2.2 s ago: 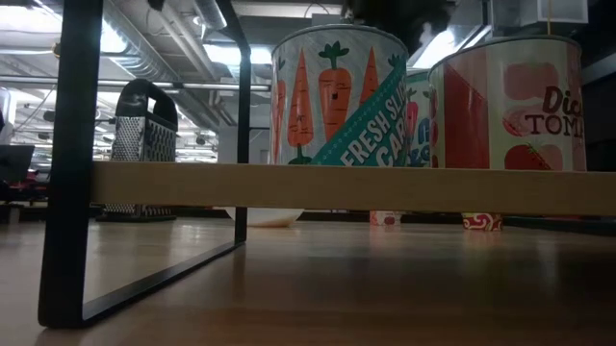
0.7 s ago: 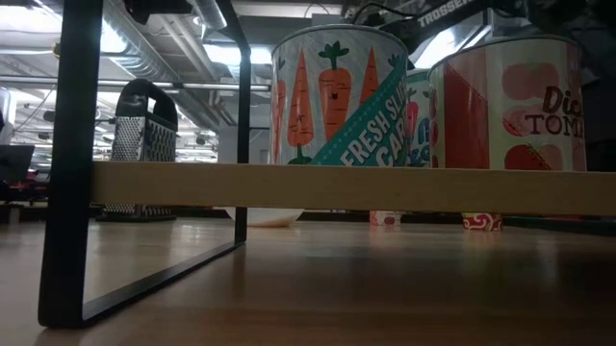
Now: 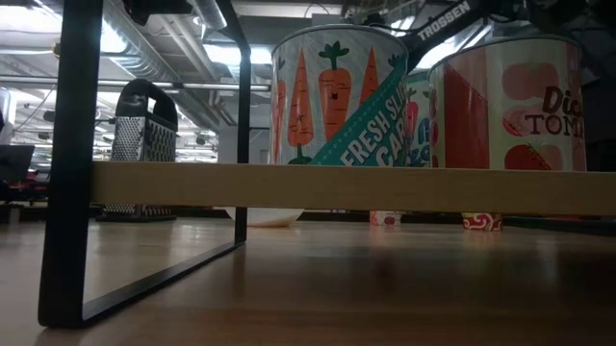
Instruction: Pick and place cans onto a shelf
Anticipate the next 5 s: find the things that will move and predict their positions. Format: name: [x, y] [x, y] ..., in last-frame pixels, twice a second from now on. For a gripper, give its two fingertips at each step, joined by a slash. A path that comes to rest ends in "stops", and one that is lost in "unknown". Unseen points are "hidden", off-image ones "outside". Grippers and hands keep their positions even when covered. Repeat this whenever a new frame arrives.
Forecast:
pink and red can: [385, 207] [385, 207] [385, 207] [385, 203] hidden hidden [507, 17] [589, 43] [610, 86] [610, 118] [610, 124]
robot's right gripper: [389, 189]/[387, 189] [388, 191]/[386, 191] [389, 201]/[387, 201] [388, 201]/[388, 201] [384, 167]/[384, 167] [367, 76]/[367, 76] [482, 2]/[482, 3] outside outside outside outside

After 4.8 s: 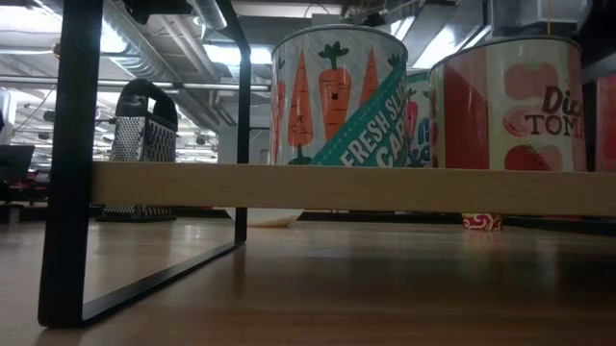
robot's left gripper: [194, 5]/outside [194, 5]/outside [194, 5]/outside [194, 5]/outside [194, 5]/outside [196, 7]/outside [227, 16]/[224, 6] outside [333, 42]/[334, 31] stops
robot's right gripper: outside outside outside outside outside outside [486, 43]/[484, 47] [486, 121]/[487, 123] [482, 140]/[486, 141] [476, 170]/[481, 170] [477, 183]/[481, 183]

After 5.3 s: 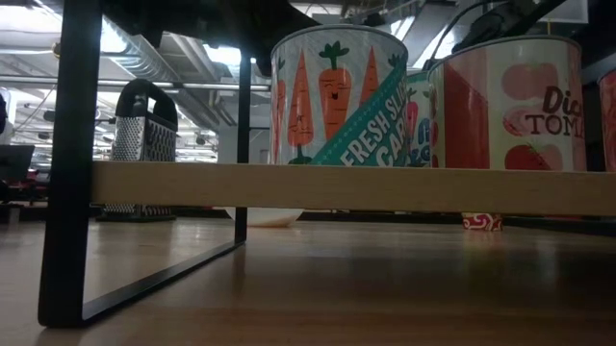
yellow can with red swirls: [482, 208] [482, 208] hidden hidden [524, 67] [568, 100] [576, 121] [574, 126] [571, 128] stops
robot's right gripper: [478, 187]/[482, 187] [480, 190]/[480, 190] [474, 172]/[474, 172] [478, 112]/[478, 113] [535, 46]/[534, 48] [577, 54]/[574, 57] [580, 79]/[576, 81] [587, 80]/[575, 86] [587, 79]/[574, 86] [587, 77]/[574, 85] outside/[544, 11]

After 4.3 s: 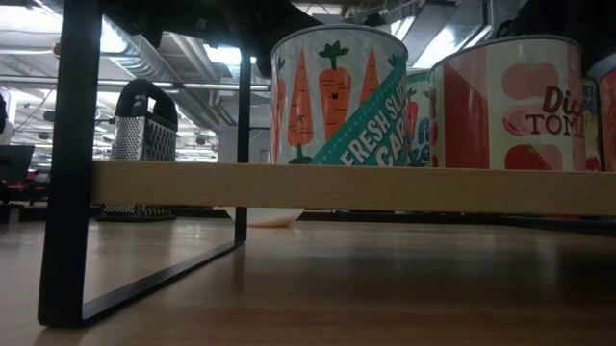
robot's left gripper: [334, 45]/[336, 33] [334, 45]/[336, 33] [335, 45]/[336, 33] outside outside outside [162, 29]/[152, 20] [159, 59]/[149, 52] [165, 70]/[158, 64] [166, 87]/[158, 80] [166, 87]/[158, 80]
robot's right gripper: [587, 78]/[574, 86] [578, 51]/[565, 61] outside outside outside outside outside [540, 10]/[533, 16] [536, 33]/[529, 39] [540, 54]/[532, 60] [555, 49]/[546, 54]

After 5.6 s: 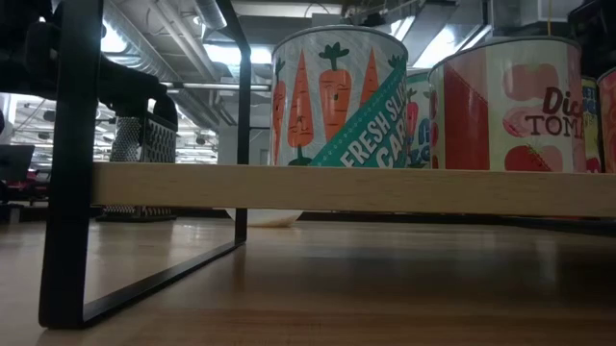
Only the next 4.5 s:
robot's right gripper: [508, 69]/[504, 71] [491, 83]/[488, 84] [488, 92]/[484, 94] [483, 116]/[480, 118] [490, 109]/[485, 111] [502, 75]/[497, 77] stops

